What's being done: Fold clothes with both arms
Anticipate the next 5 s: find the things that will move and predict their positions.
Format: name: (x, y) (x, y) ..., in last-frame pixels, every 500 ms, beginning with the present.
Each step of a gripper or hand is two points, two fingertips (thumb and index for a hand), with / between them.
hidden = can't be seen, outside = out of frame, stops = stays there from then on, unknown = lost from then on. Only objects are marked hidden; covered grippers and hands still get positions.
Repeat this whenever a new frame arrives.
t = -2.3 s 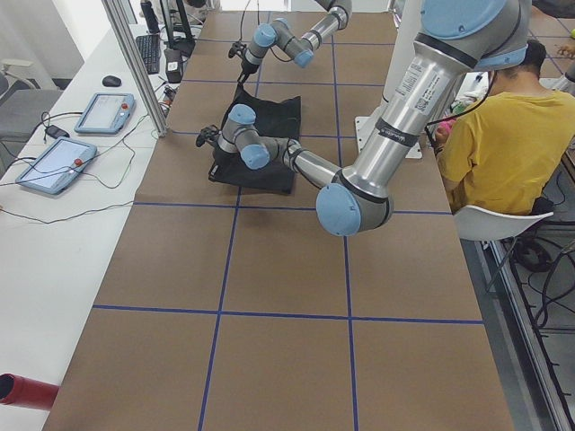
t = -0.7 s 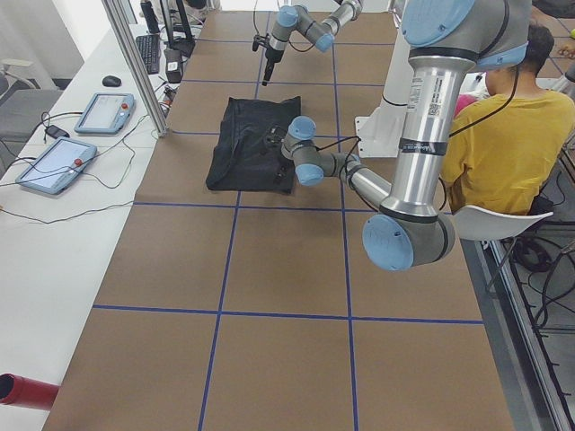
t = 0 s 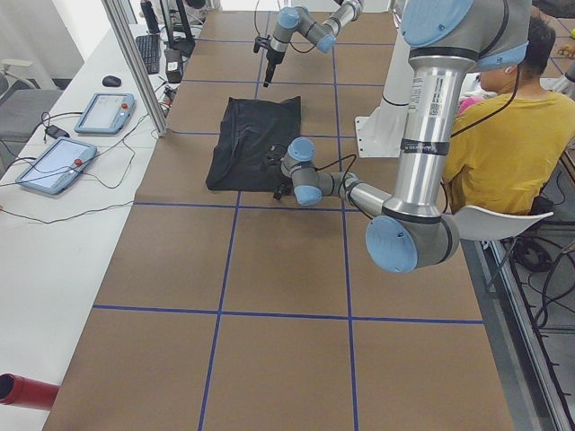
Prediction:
black garment: (255, 145) (255, 145) (255, 145) (256, 147) (258, 151) (253, 158) (245, 169) (234, 171) (230, 172) stops
pink plush toy: (470, 106) (471, 101) (467, 104) hidden hidden hidden (483, 132) (504, 133) (515, 133) (520, 133) (531, 129)
hand on the left: outside outside outside outside outside outside (468, 138)/(460, 128) (512, 144)/(513, 130) (517, 143)/(517, 127) (500, 138)/(496, 122) (518, 139)/(522, 124)
hand on the right: outside outside outside outside outside outside (502, 130)/(493, 118) (525, 127)/(519, 115) (535, 125)/(531, 113) (538, 124)/(536, 112) (542, 132)/(546, 121)
robot's left gripper: (276, 196)/(284, 178) (280, 192)/(287, 176) (284, 190)/(290, 177) (287, 189)/(290, 181) (294, 188)/(294, 187) (267, 209)/(267, 209) (209, 218)/(209, 217) (174, 206)/(175, 205) (155, 213)/(170, 203) (170, 225)/(190, 211) (176, 227)/(195, 212)
robot's right gripper: (265, 87)/(267, 76) (265, 87)/(268, 76) (265, 87)/(268, 76) (266, 87)/(268, 77) (266, 89)/(269, 78) (268, 90)/(270, 79) (268, 91)/(270, 80) (270, 91)/(271, 80) (270, 99)/(272, 89) (264, 117)/(265, 106) (271, 126)/(266, 113)

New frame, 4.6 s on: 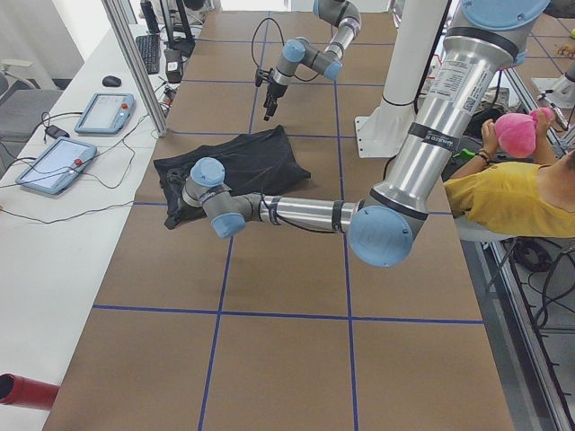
pink plush toy: (521, 133) (535, 127) (536, 124) (530, 124) (523, 123) (518, 128) (527, 127) (525, 131) (518, 136) (511, 141) (524, 130)
hand on the left: (496, 136)/(491, 121) (526, 140)/(533, 125) (530, 138)/(538, 123) (520, 132)/(521, 118) (510, 127)/(505, 113) (506, 137)/(502, 119) (513, 138)/(509, 116) (512, 140)/(509, 118) (507, 144)/(504, 123) (502, 147)/(500, 127) (516, 139)/(515, 114)
hand on the right: (538, 124)/(537, 111) (543, 134)/(548, 124) (544, 135)/(550, 124) (544, 130)/(546, 118) (544, 125)/(542, 112) (535, 128)/(532, 117) (547, 132)/(551, 118) (546, 138)/(551, 125) (539, 145)/(542, 135) (532, 153)/(534, 143) (541, 143)/(545, 130)
robot's left gripper: (172, 225)/(192, 210) (176, 228)/(196, 212) (177, 229)/(196, 213) (177, 230)/(196, 214) (178, 231)/(197, 215) (178, 231)/(197, 215) (178, 230)/(197, 214) (178, 230)/(196, 214) (178, 230)/(196, 213) (181, 222)/(197, 204) (197, 211)/(210, 192)
robot's right gripper: (265, 120)/(265, 108) (271, 128)/(266, 115) (271, 132)/(266, 122) (270, 135)/(266, 128) (270, 136)/(267, 129) (268, 133)/(268, 133) (266, 131)/(266, 131) (274, 123)/(274, 123) (280, 120)/(280, 120) (270, 122)/(269, 115) (268, 131)/(274, 122)

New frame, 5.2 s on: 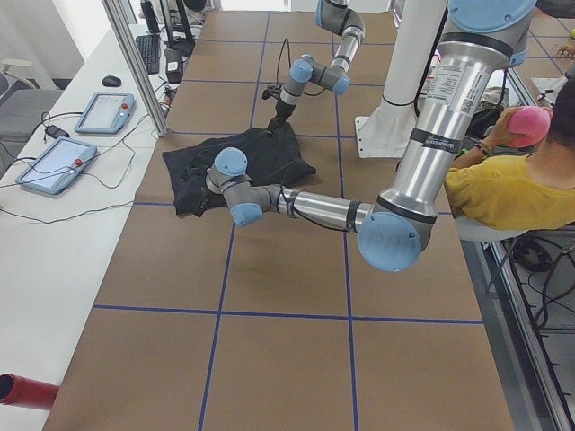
black garment: (237, 166) (237, 166) (237, 166) (237, 166) (237, 167) (236, 167) (235, 168) (243, 162) (251, 157) (255, 158) (259, 158)
pink plush toy: (528, 126) (522, 127) (515, 127) (514, 127) (512, 131) (510, 135) (508, 139) (500, 138) (494, 136) (497, 134) (500, 131)
hand on the left: (521, 136)/(520, 110) (512, 138)/(511, 115) (503, 140)/(501, 119) (502, 141)/(500, 122) (500, 144)/(496, 128) (497, 149)/(492, 136) (494, 154)/(488, 144) (488, 156)/(482, 147) (484, 158)/(476, 149) (488, 151)/(479, 136) (494, 143)/(485, 125)
hand on the right: (544, 140)/(549, 126) (537, 137)/(539, 124) (530, 133)/(528, 122) (530, 134)/(528, 123) (527, 135)/(522, 124) (524, 136)/(512, 125) (520, 137)/(503, 126) (512, 138)/(501, 127) (506, 139)/(499, 127) (513, 135)/(506, 121) (521, 132)/(515, 117)
robot's left gripper: (198, 211)/(211, 192) (199, 213)/(212, 194) (200, 214)/(213, 195) (200, 215)/(213, 195) (200, 214)/(213, 195) (200, 214)/(213, 195) (200, 213)/(213, 194) (201, 213)/(214, 194) (204, 210)/(216, 191) (240, 176)/(248, 155) (289, 163)/(289, 141)
robot's right gripper: (269, 136)/(277, 128) (270, 141)/(279, 133) (270, 142)/(278, 134) (271, 142)/(276, 136) (269, 141)/(275, 136) (267, 137)/(267, 136) (267, 135)/(267, 135) (276, 125)/(277, 125) (299, 126)/(299, 126) stops

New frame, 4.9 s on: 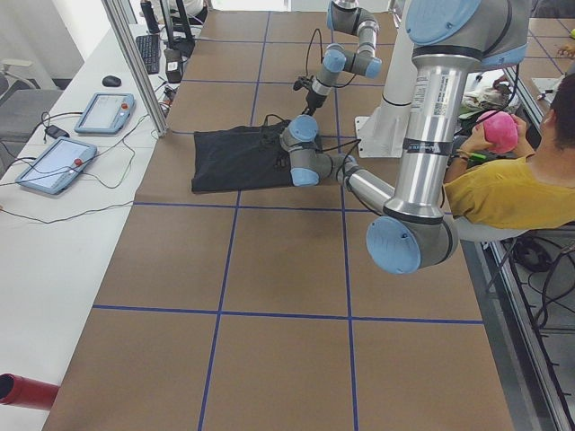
black garment: (259, 158) (259, 158) (259, 158) (259, 158) (259, 158) (259, 158) (259, 158) (267, 153) (284, 144) (284, 141) (281, 141)
hand on the left: (491, 145)/(481, 126) (505, 138)/(503, 122) (498, 137)/(495, 121) (493, 137)/(486, 121) (495, 134)/(484, 122) (498, 132)/(482, 124) (499, 130)/(481, 124) (496, 128)/(478, 124) (490, 128)/(473, 126) (490, 133)/(474, 126) (490, 140)/(476, 127)
hand on the right: (518, 132)/(512, 117) (529, 132)/(527, 118) (525, 130)/(527, 113) (520, 128)/(524, 110) (518, 125)/(517, 110) (515, 123)/(511, 110) (514, 122)/(508, 110) (516, 125)/(513, 112) (519, 131)/(524, 117) (524, 128)/(528, 116) (530, 124)/(531, 113)
robot's left gripper: (282, 163)/(283, 141) (308, 172)/(305, 151) (323, 178)/(319, 157) (326, 178)/(324, 161) (329, 177)/(328, 163) (331, 174)/(330, 166) (330, 172)/(330, 170) (332, 162)/(332, 162) (336, 147)/(336, 146) (340, 141)/(340, 140) (326, 136)/(326, 135)
robot's right gripper: (301, 127)/(301, 126) (301, 127)/(301, 126) (300, 126)/(300, 126) (300, 126)/(300, 126) (299, 126)/(300, 126) (299, 126)/(300, 126) (299, 126)/(300, 126) (306, 125)/(306, 125) (331, 111)/(331, 111) (329, 106)/(329, 106) (320, 102)/(320, 102)

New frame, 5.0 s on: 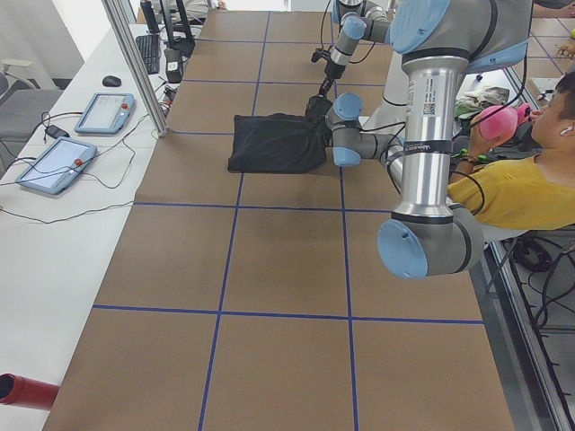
black garment: (280, 141) (275, 141) (269, 142) (266, 143) (263, 143) (260, 144) (259, 145) stops
pink plush toy: (500, 123) (508, 125) (516, 127) (519, 127) (522, 127) (522, 126) (522, 126) (521, 126) (511, 129) (505, 133) (505, 132)
hand on the left: (491, 140)/(476, 127) (499, 138)/(488, 123) (507, 136)/(499, 120) (508, 136)/(500, 122) (509, 136)/(501, 123) (509, 138)/(500, 124) (508, 139)/(498, 123) (508, 141)/(496, 123) (499, 147)/(494, 129) (491, 150)/(491, 131) (492, 151)/(487, 131)
hand on the right: (531, 124)/(531, 113) (533, 130)/(534, 117) (535, 136)/(537, 121) (537, 136)/(540, 121) (539, 136)/(543, 121) outside outside outside (520, 124)/(521, 112) (527, 131)/(528, 119) (528, 131)/(529, 118)
robot's left gripper: (324, 135)/(324, 134) (303, 126)/(303, 125) (276, 127)/(276, 126) (256, 136)/(256, 135) (243, 145)/(243, 145) (233, 154)/(233, 153) (228, 151)/(228, 151) (225, 154)/(226, 147) (211, 160)/(220, 143) (209, 165)/(219, 149) (210, 165)/(221, 149)
robot's right gripper: (319, 102)/(319, 101) (306, 98)/(306, 98) (289, 103)/(289, 103) (277, 104)/(277, 104) (263, 112)/(264, 112) (258, 116)/(258, 115) (258, 116)/(258, 116) (255, 117)/(258, 113) (253, 117)/(261, 106) (267, 130)/(272, 120) (264, 137)/(265, 135)

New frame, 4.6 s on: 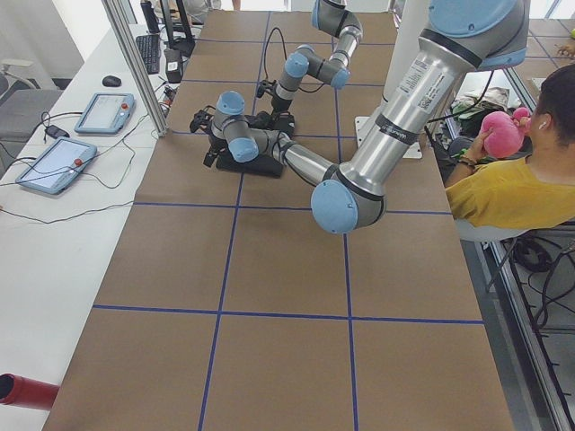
pink plush toy: (504, 134) (505, 131) (506, 128) (507, 126) (507, 124) (507, 123) (509, 124) (511, 126) (514, 129) (512, 131) (509, 132)
hand on the left: (489, 151)/(490, 131) (493, 150)/(486, 131) (497, 150)/(482, 132) (498, 146)/(481, 129) (498, 140)/(482, 125) (498, 134)/(483, 120) (499, 135)/(487, 121) (500, 142)/(492, 126) (502, 149)/(498, 132) (501, 153)/(496, 135) (500, 154)/(491, 136)
hand on the right: (529, 134)/(530, 121) (528, 130)/(529, 117) (527, 126)/(528, 112) (527, 124)/(527, 110) (527, 123)/(527, 110) (528, 123)/(527, 110) (530, 125)/(529, 112) (532, 128)/(531, 115) stops
robot's left gripper: (209, 165)/(219, 149) (211, 166)/(222, 149) (212, 167)/(223, 150) (212, 167)/(223, 150) (213, 168)/(223, 151) (213, 168)/(223, 151) (214, 168)/(224, 150) (215, 167)/(224, 149) (215, 166)/(225, 149) (223, 171)/(231, 154) (232, 194)/(236, 176)
robot's right gripper: (268, 133)/(272, 124) (261, 135)/(261, 135) (239, 128)/(239, 128) (214, 122)/(214, 122) (218, 129)/(219, 128) (239, 129)/(239, 129) (246, 124)/(246, 124) (230, 114)/(231, 114) (216, 112)/(216, 112) (217, 113)/(221, 106) (232, 90)/(237, 79)

